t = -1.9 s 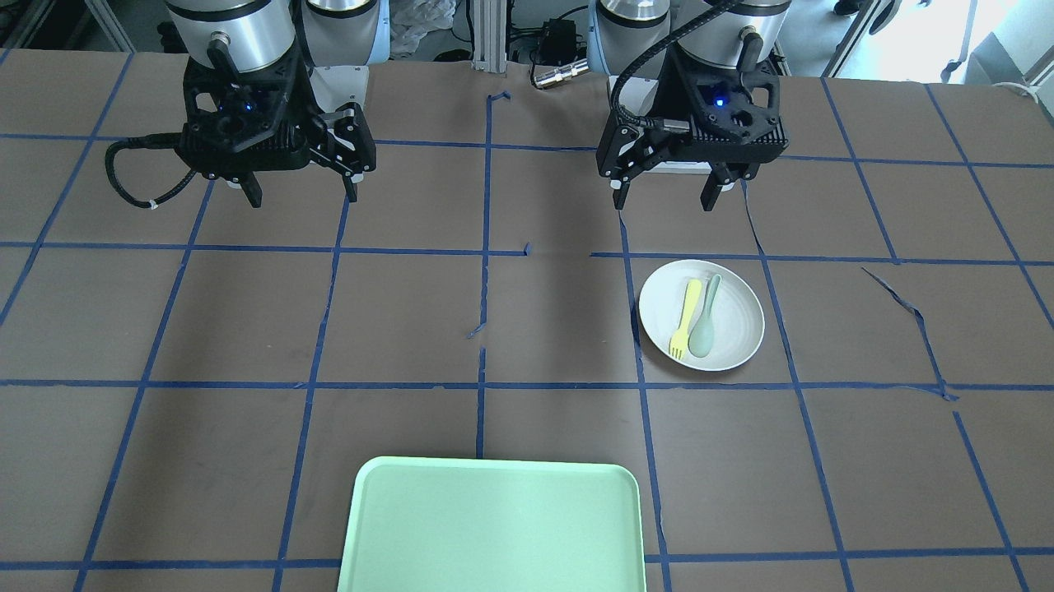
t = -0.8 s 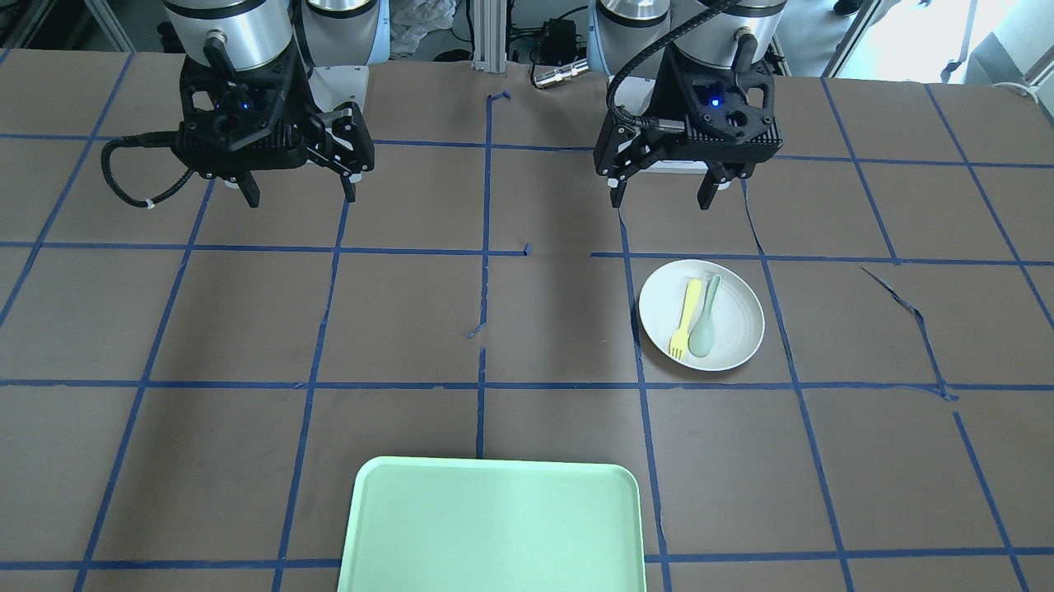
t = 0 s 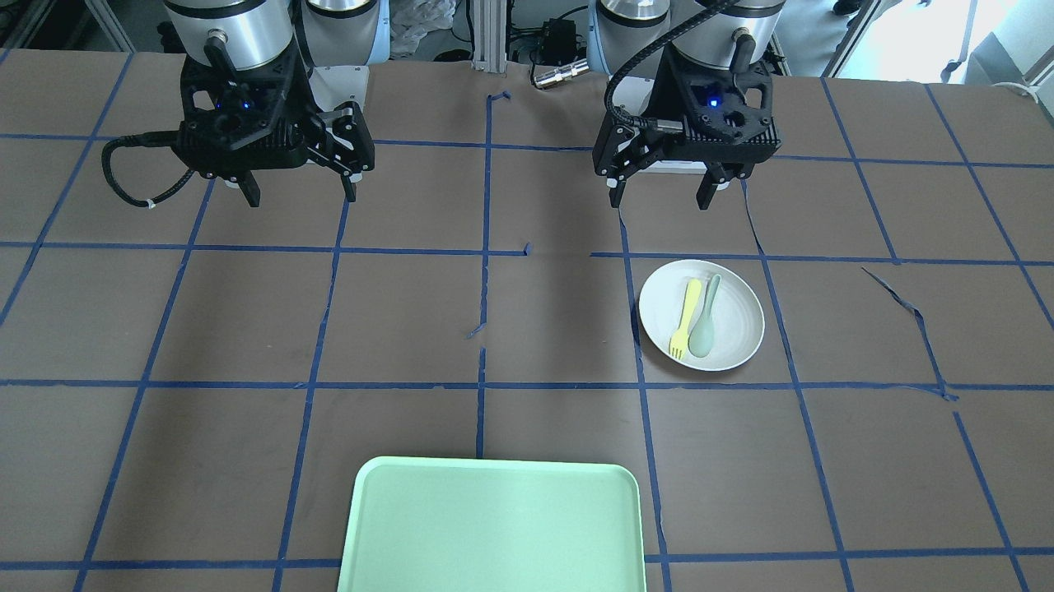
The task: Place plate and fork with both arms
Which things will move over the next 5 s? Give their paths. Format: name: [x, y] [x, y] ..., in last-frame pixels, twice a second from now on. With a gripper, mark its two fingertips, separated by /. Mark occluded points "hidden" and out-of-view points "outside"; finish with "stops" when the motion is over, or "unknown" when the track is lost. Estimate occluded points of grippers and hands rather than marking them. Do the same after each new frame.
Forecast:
white round plate: [702, 314] [702, 314] [702, 314] [702, 314] [702, 314] [702, 314] [702, 314] [699, 315] [702, 321] [707, 330] [688, 366]
yellow plastic fork: [685, 319] [685, 319] [685, 319] [685, 319] [685, 319] [685, 319] [685, 319] [683, 319] [685, 325] [689, 335] [669, 370]
pale green spoon: [705, 317] [705, 317] [705, 317] [705, 317] [705, 317] [705, 317] [705, 317] [704, 317] [706, 323] [712, 332] [693, 366]
robot's left gripper: [696, 205]/[617, 203] [696, 205]/[616, 203] [695, 206]/[616, 203] [713, 219]/[635, 219] [797, 265]/[729, 262] [802, 315]/[746, 313] [775, 318]/[737, 316] [760, 318]/[741, 316] [756, 318]/[753, 317] [764, 327]/[761, 326] [762, 342]/[760, 342]

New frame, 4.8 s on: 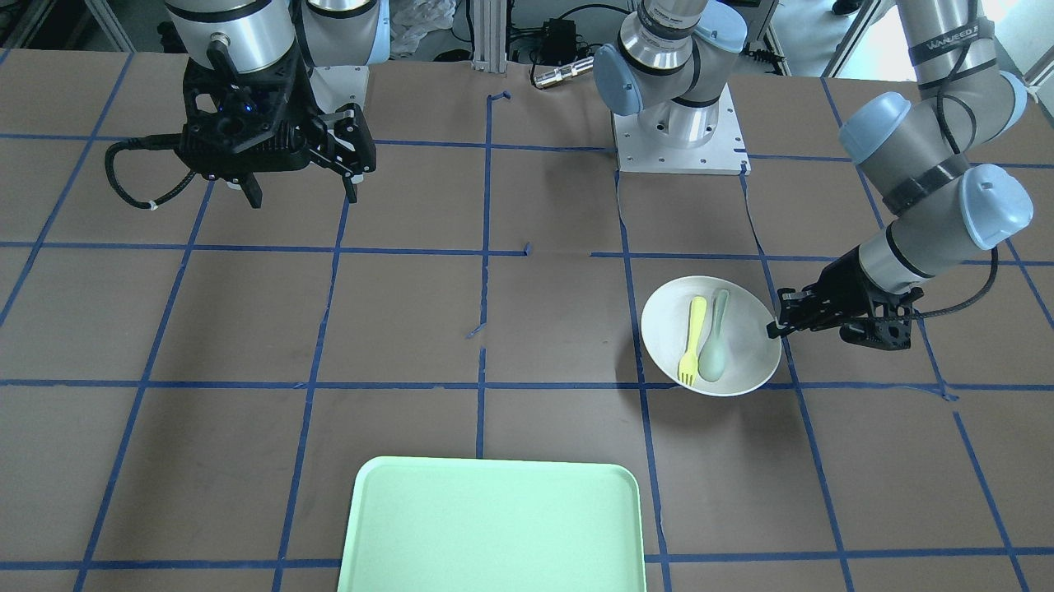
white round plate: [710, 335] [659, 405] [609, 474] [546, 535] [491, 583] [484, 578] stops
yellow plastic fork: [692, 340] [640, 409] [588, 477] [527, 539] [475, 588] [468, 583] stops
pale green spoon: [715, 337] [664, 403] [614, 470] [555, 530] [503, 578] [495, 574] [488, 569] stops
robot's left gripper: [768, 333]/[766, 333] [742, 369]/[740, 369] [684, 457]/[682, 457] [617, 548]/[614, 549] [566, 580]/[563, 580] [552, 573]/[550, 574] [558, 566]/[535, 569] [632, 516]/[566, 523] [741, 368]/[665, 372] [758, 249]/[678, 256] [730, 211]/[654, 217]

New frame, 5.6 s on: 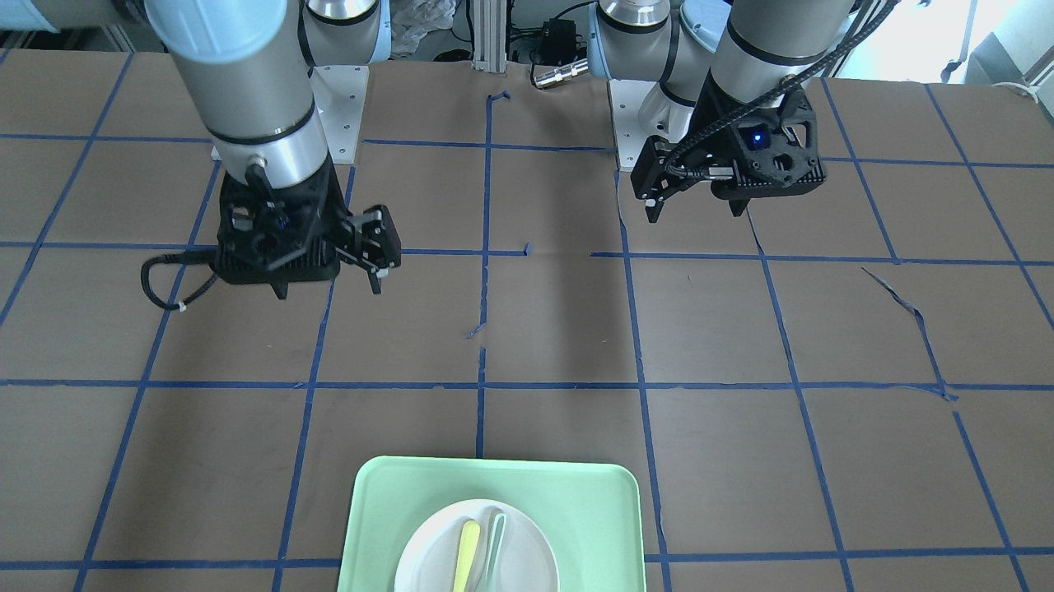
yellow plastic fork: [461, 579] [461, 579] [461, 579] [461, 579] [461, 579] [461, 579] [461, 579] [461, 579] [461, 579] [452, 579] [416, 580]
robot's right gripper: [376, 293]/[291, 297] [426, 461]/[346, 455] [479, 533]/[410, 522] [495, 541]/[433, 529] [494, 543]/[435, 538] [492, 548]/[442, 546] [486, 550]/[449, 550] [484, 549]/[450, 549] [477, 548]/[457, 548] [473, 548]/[456, 548] [432, 558]/[413, 559]

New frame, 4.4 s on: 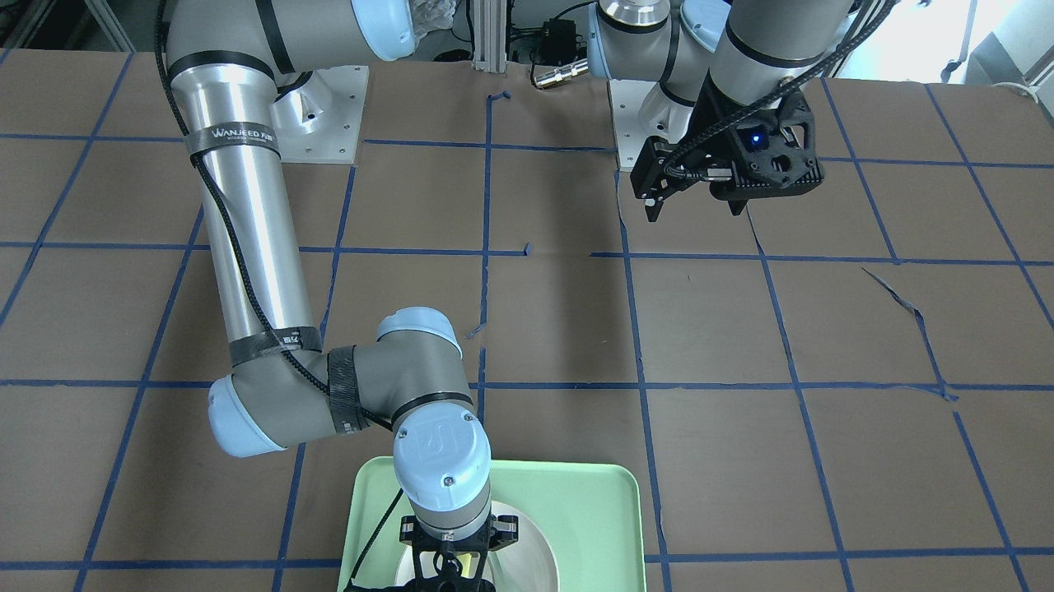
yellow plastic fork: [461, 579] [425, 580] [389, 581] [365, 581] [374, 575] stops
robot's right gripper: [475, 548]/[457, 548] [454, 552]/[436, 553] [379, 554]/[360, 556] [378, 546]/[360, 547] [382, 539]/[365, 540] [390, 540]/[372, 541] [404, 536]/[361, 539] [397, 478]/[323, 487] [360, 345]/[279, 350] [340, 235]/[257, 238] [337, 190]/[249, 192]

